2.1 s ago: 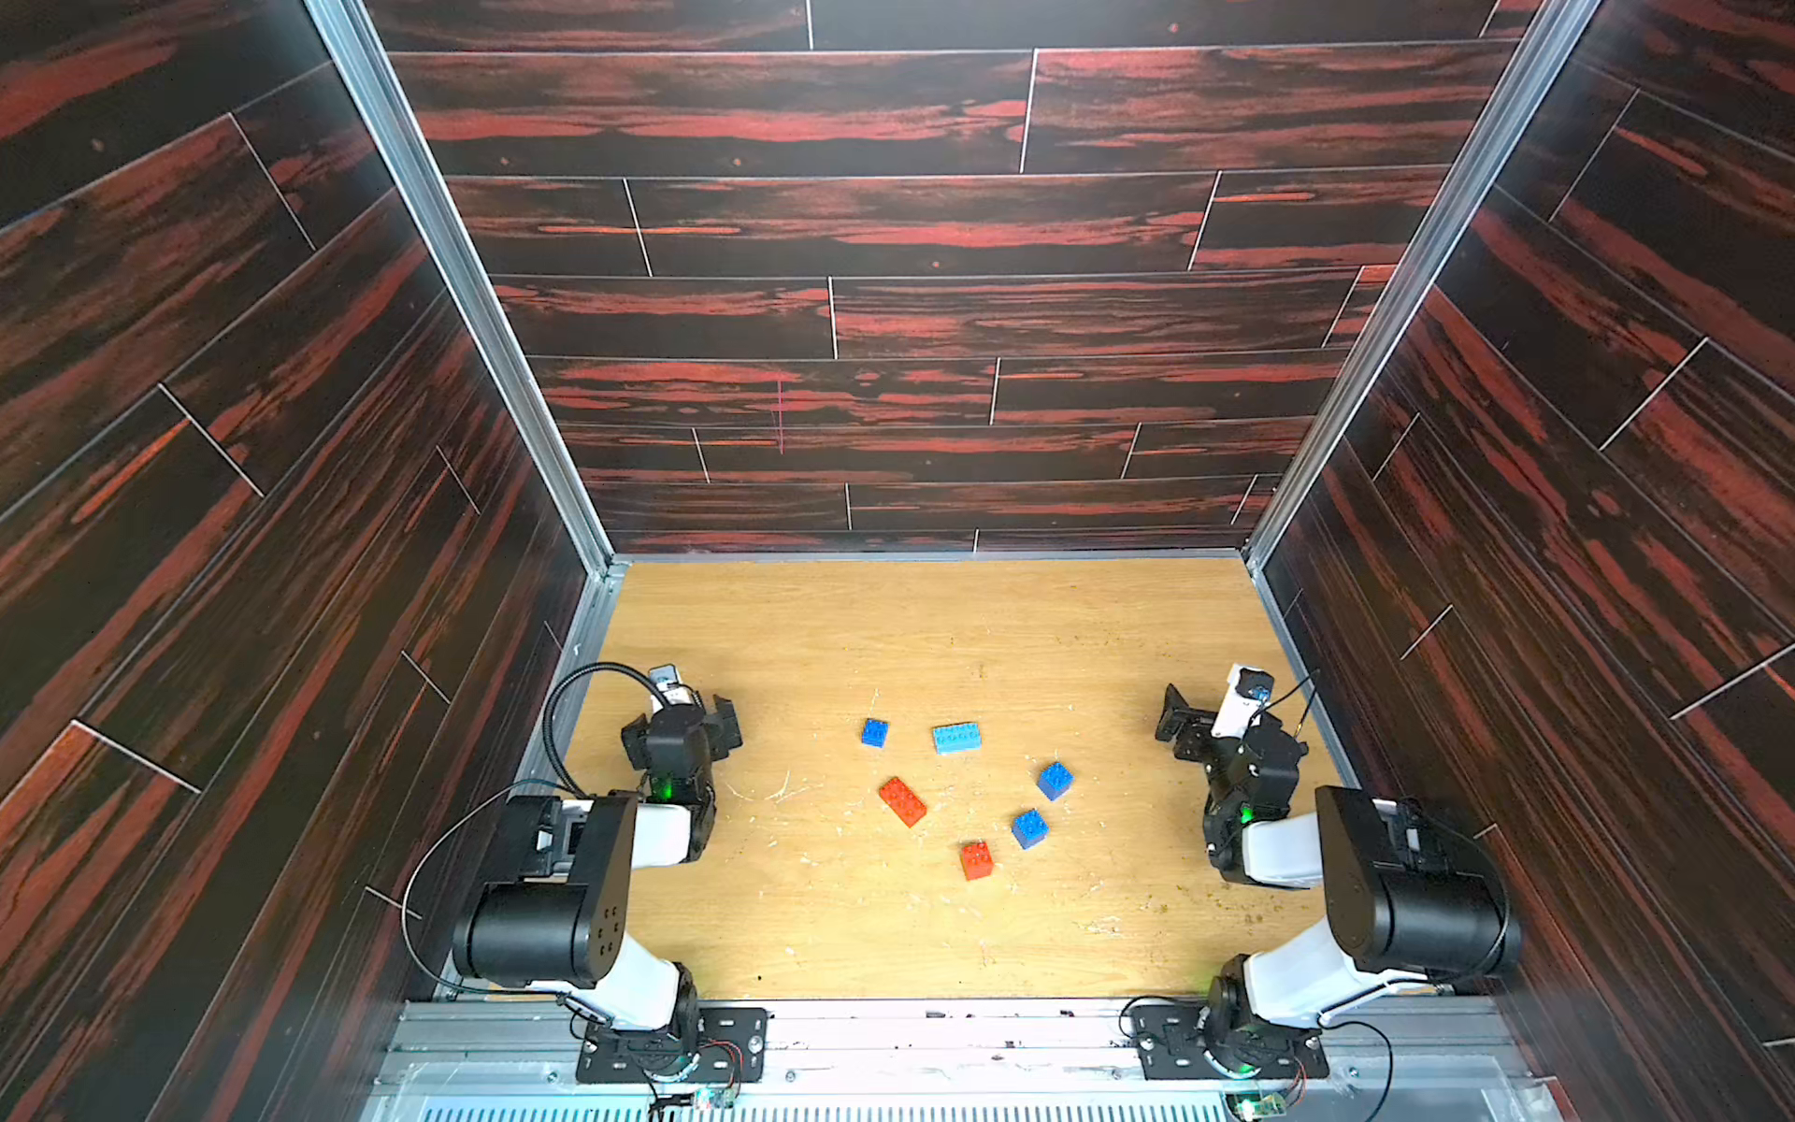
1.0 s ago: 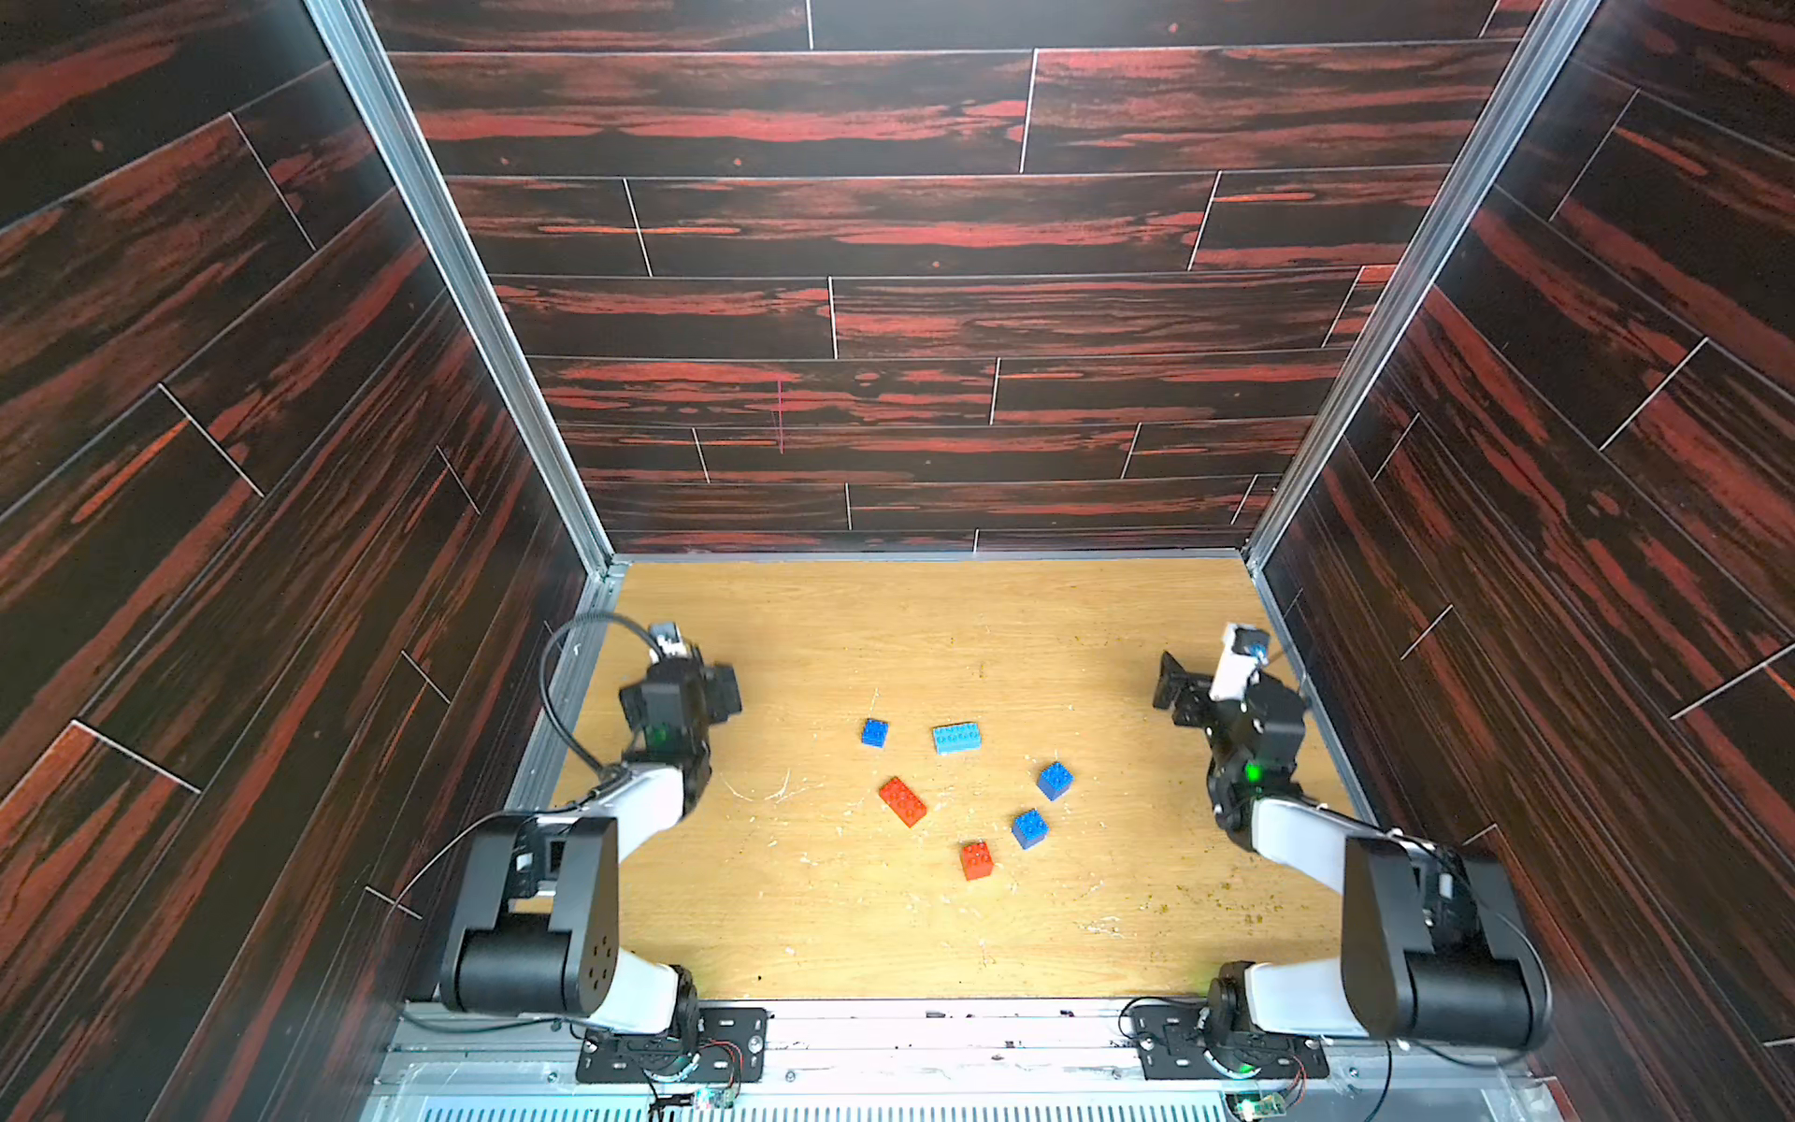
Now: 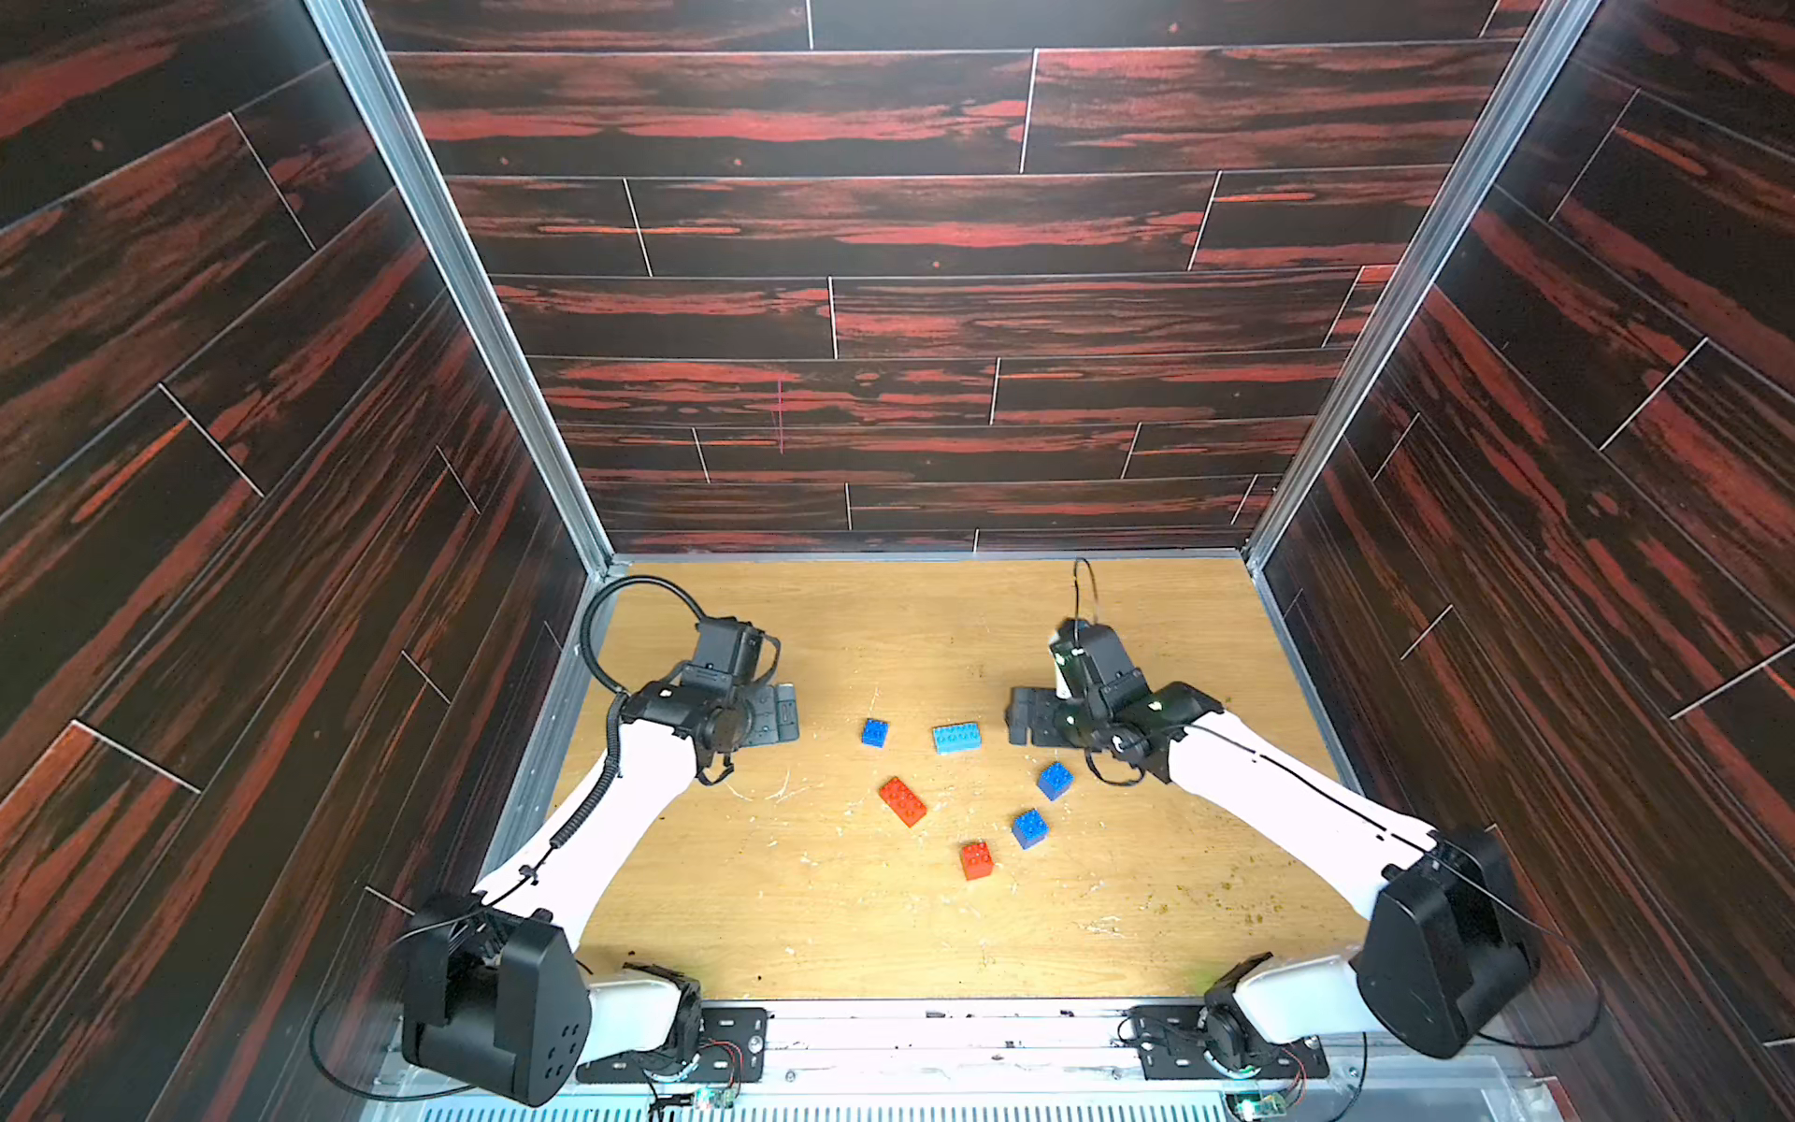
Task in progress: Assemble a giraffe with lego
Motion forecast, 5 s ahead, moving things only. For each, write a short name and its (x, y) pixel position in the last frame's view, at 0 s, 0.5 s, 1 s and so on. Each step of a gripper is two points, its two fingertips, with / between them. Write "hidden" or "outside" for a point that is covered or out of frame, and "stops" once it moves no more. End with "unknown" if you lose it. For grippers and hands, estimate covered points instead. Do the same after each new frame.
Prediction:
small red lego brick: (976, 858) (976, 858) (976, 858) (976, 858) (976, 858) (976, 858) (976, 858) (976, 858) (976, 858) (958, 813) (949, 791)
robot's left gripper: (710, 722)/(783, 713) (728, 733)/(800, 723) (735, 743)/(806, 733) (736, 756)/(807, 747) stops
robot's right gripper: (1008, 714)/(1073, 718) (1023, 760)/(1088, 779) (959, 714)/(1024, 712) (945, 735)/(1000, 730) (925, 726)/(982, 722) (936, 736)/(977, 736) (930, 743)/(987, 742) (941, 820)/(998, 812) (958, 862)/(1000, 858) (942, 827)/(964, 825) (941, 788)/(962, 787)

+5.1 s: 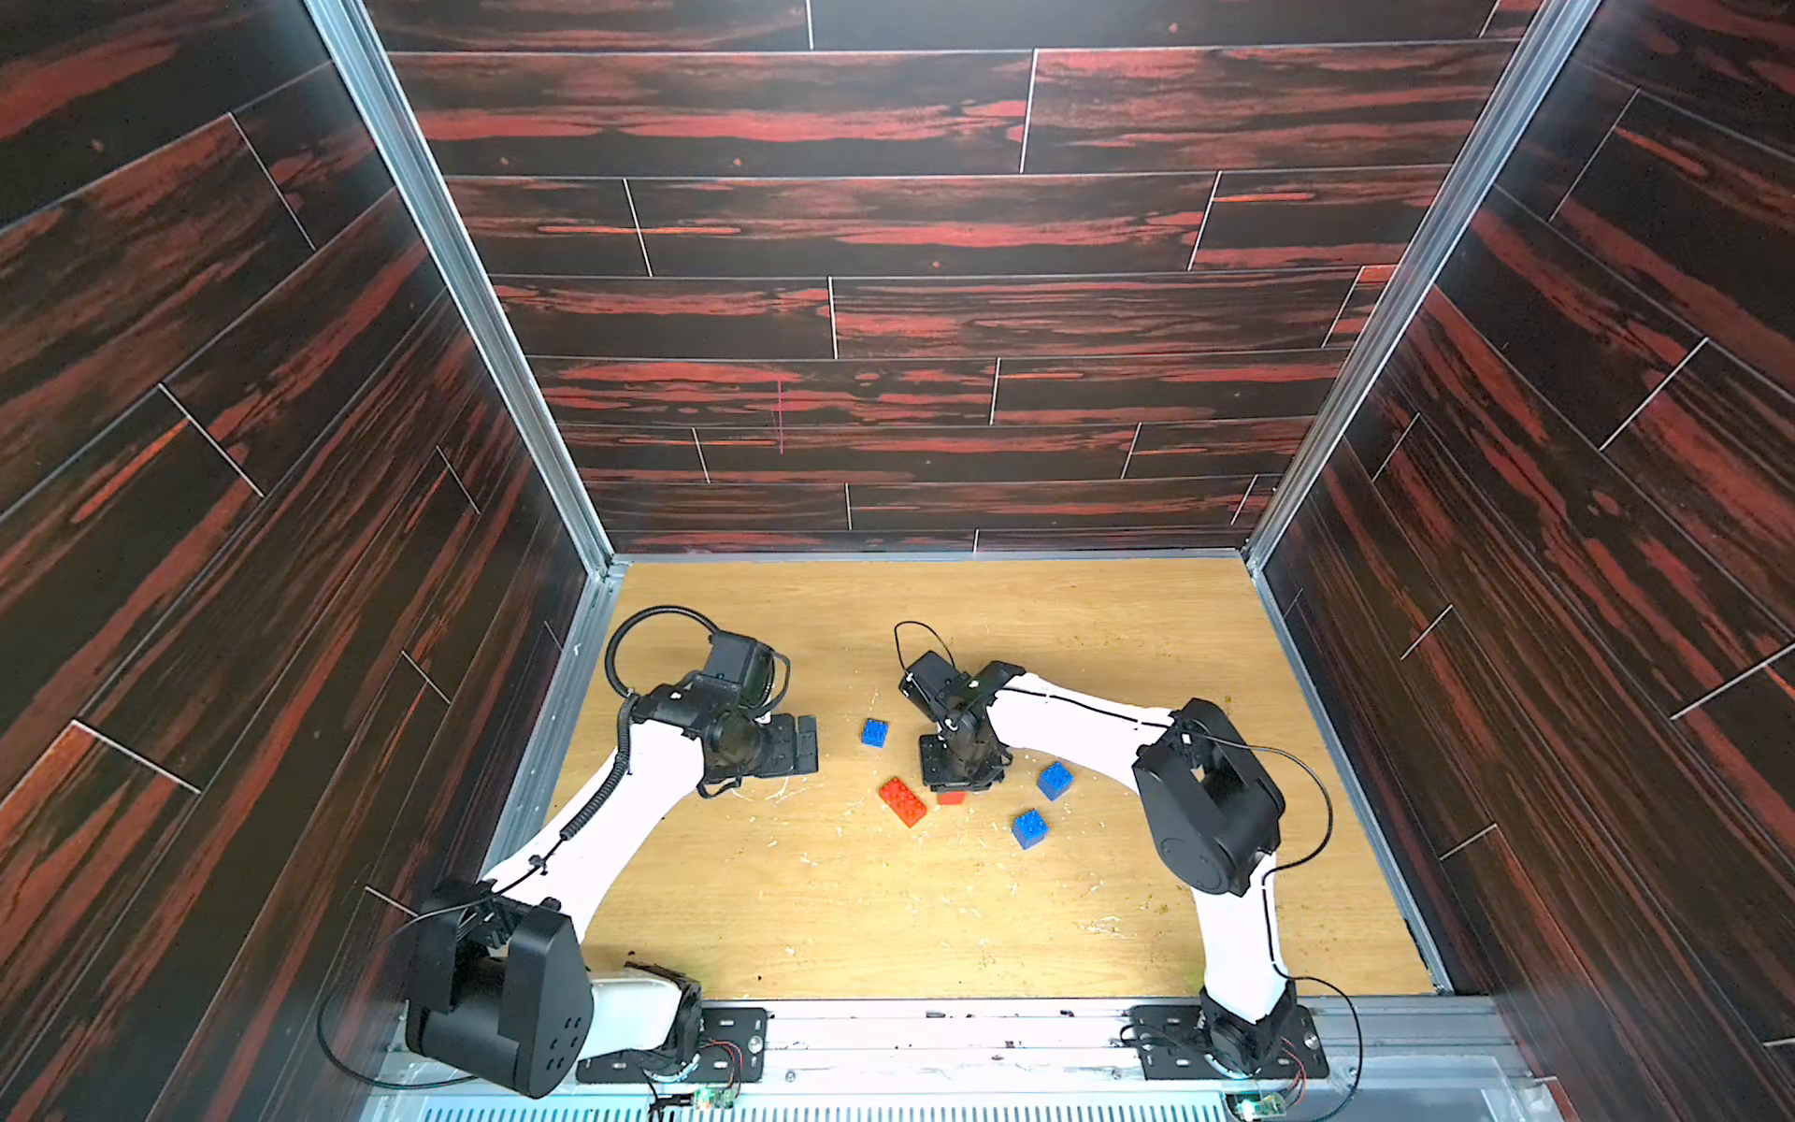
small blue lego brick: (1029, 827) (1029, 827) (1029, 827) hidden hidden (986, 775) stops
robot's right gripper: (937, 787)/(959, 786) (925, 781)/(967, 778) (984, 796)/(1034, 788) (1011, 836)/(1055, 828) (1004, 811)/(1025, 807) (974, 778)/(995, 775) (980, 779)/(1004, 776) (962, 765)/(1010, 760) (932, 734)/(988, 734) (933, 746)/(985, 747) (937, 748)/(978, 748)

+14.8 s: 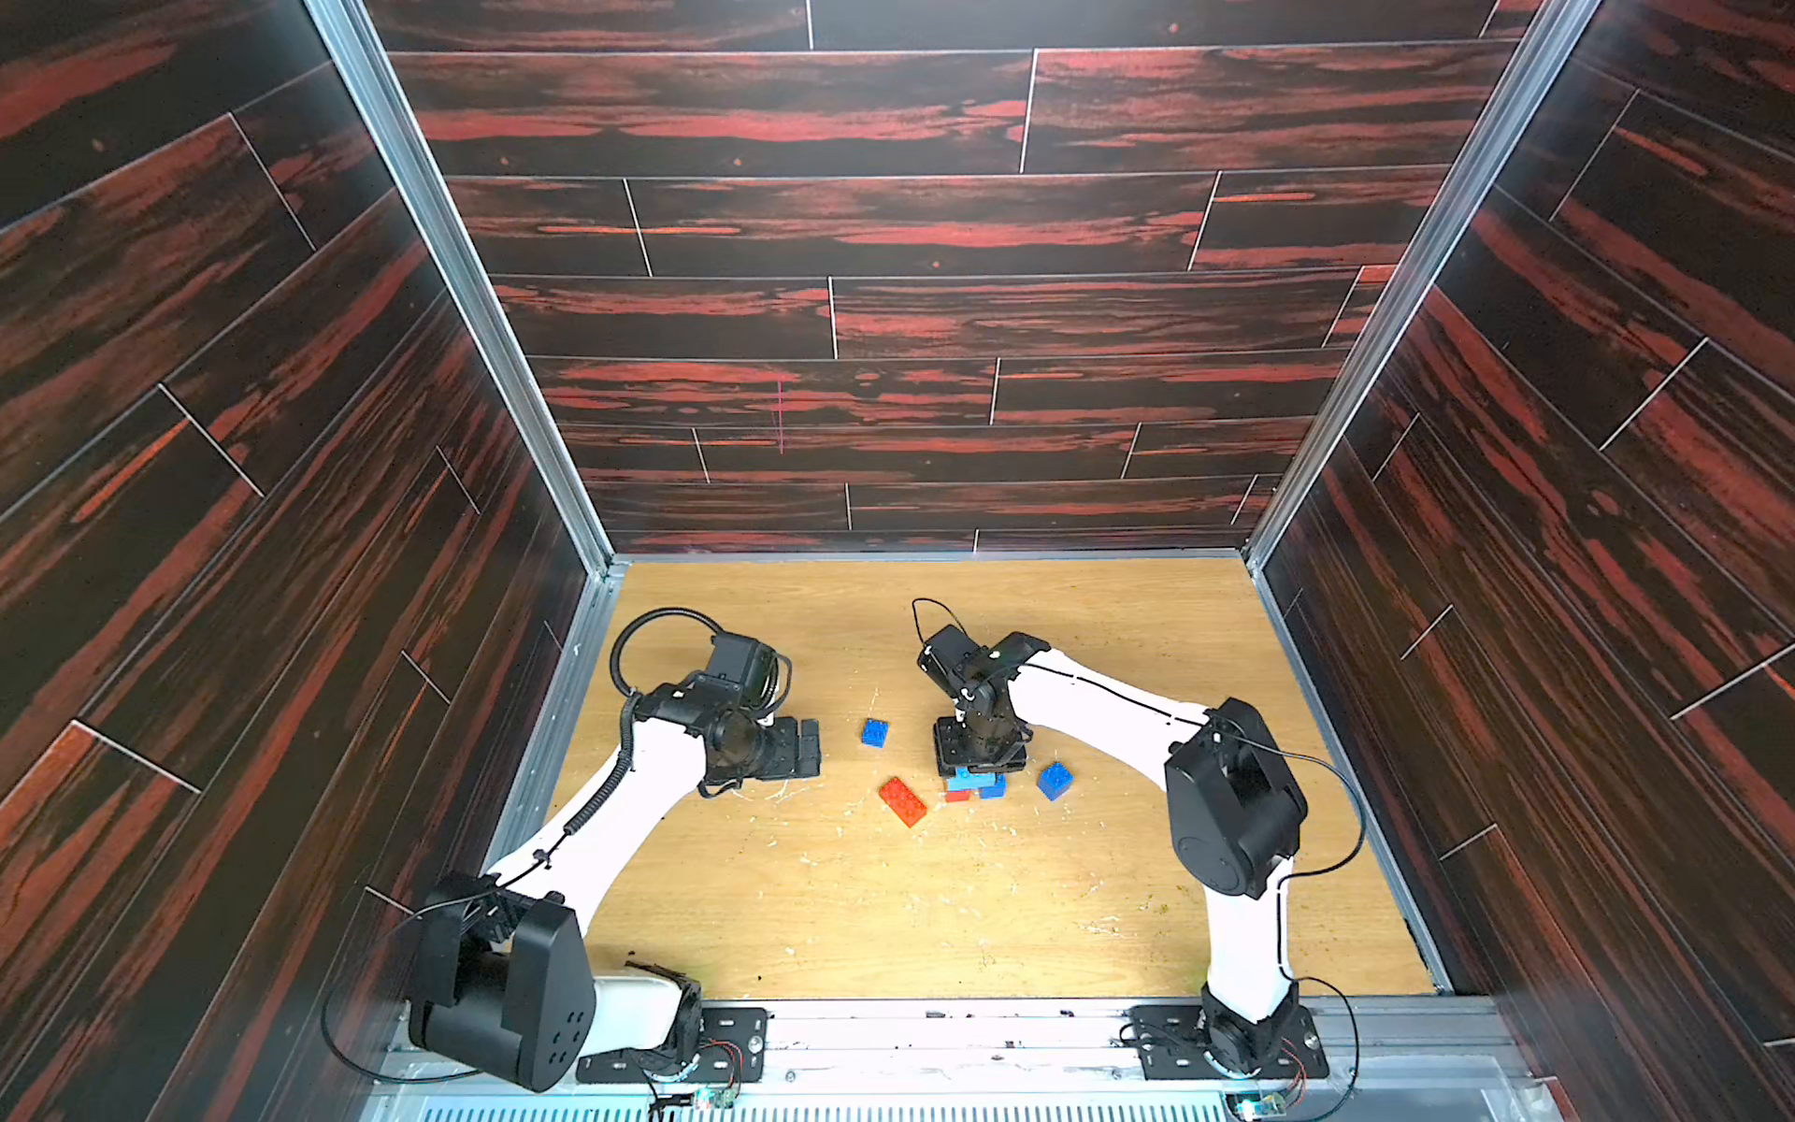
small blue lego brick: (1055, 780) (1055, 780) (1055, 780) (1055, 780) (1055, 780) (1055, 780) (1055, 784) (1058, 785) (1056, 776) (1035, 752) (980, 739)
robot's right gripper: (946, 776)/(989, 772) (947, 774)/(990, 771) (937, 764)/(988, 757) (960, 738)/(1013, 733) (1038, 779)/(1084, 776) (1037, 777)/(1077, 774) (1040, 778)/(1066, 775) (1043, 783)/(1075, 780) (1049, 783)/(1070, 782) (1023, 742)/(1046, 741) (967, 732)/(990, 729)

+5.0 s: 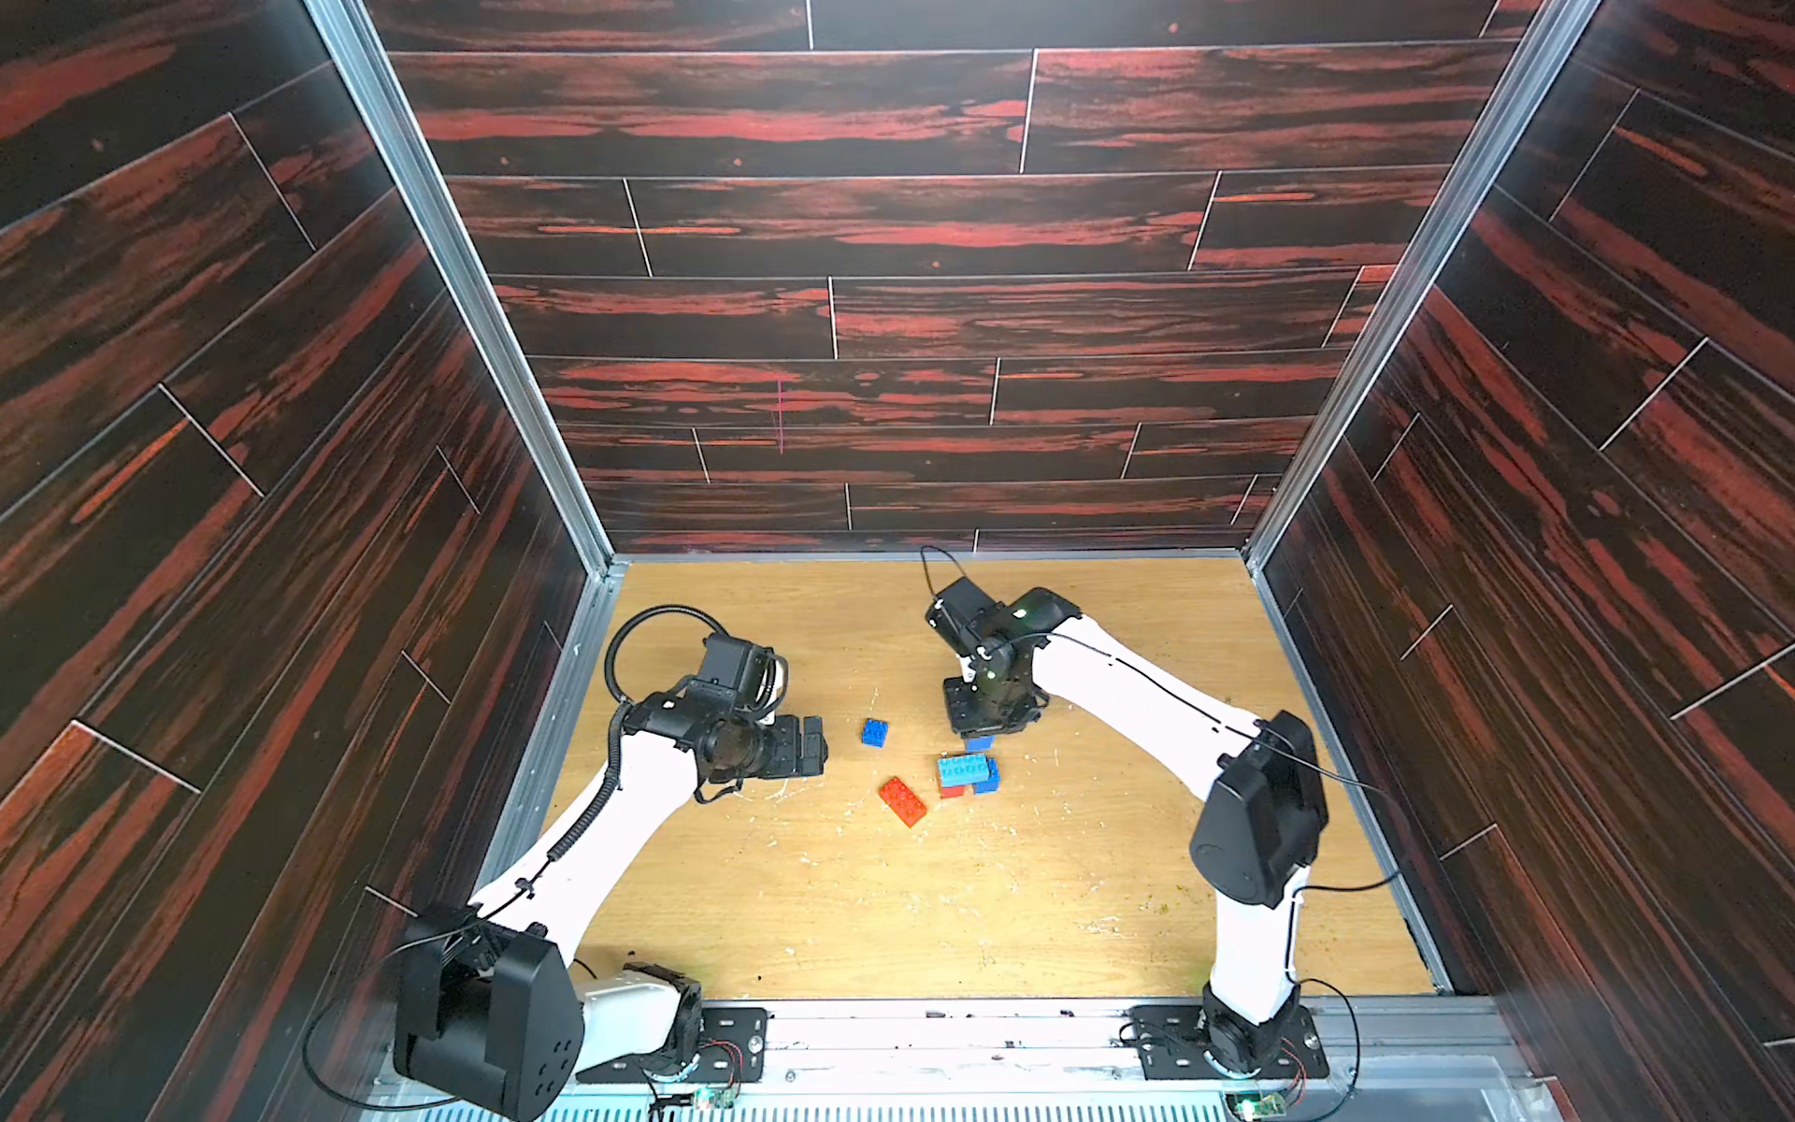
small blue lego brick: (976, 738) (956, 757) stops
robot's right gripper: (965, 733)/(987, 730) (944, 756)/(966, 752) (942, 758)/(964, 755) (943, 760)/(965, 757) (940, 765)/(962, 761) (941, 766)/(963, 762) (941, 768)/(963, 763) (941, 769)/(963, 764) (940, 767)/(965, 761) (931, 757)/(980, 743) (956, 769)/(1009, 757)

